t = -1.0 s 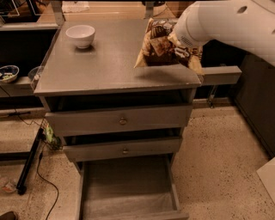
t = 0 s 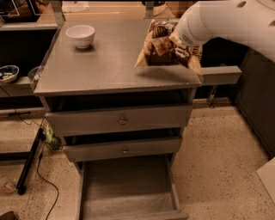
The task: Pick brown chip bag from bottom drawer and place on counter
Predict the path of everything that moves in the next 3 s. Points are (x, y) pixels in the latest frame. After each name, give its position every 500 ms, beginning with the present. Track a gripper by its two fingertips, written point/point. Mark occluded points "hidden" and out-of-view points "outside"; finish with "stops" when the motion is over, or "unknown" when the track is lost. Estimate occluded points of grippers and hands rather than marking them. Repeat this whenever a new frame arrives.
brown chip bag: (171, 46) (163, 47) (156, 49) (147, 52) (143, 54) stops
robot gripper: (173, 44)/(175, 41) (165, 45)/(167, 43) (158, 46)/(161, 43) (150, 48)/(153, 45) (147, 51)/(149, 48) (145, 54)/(149, 49) (143, 55)/(151, 46)

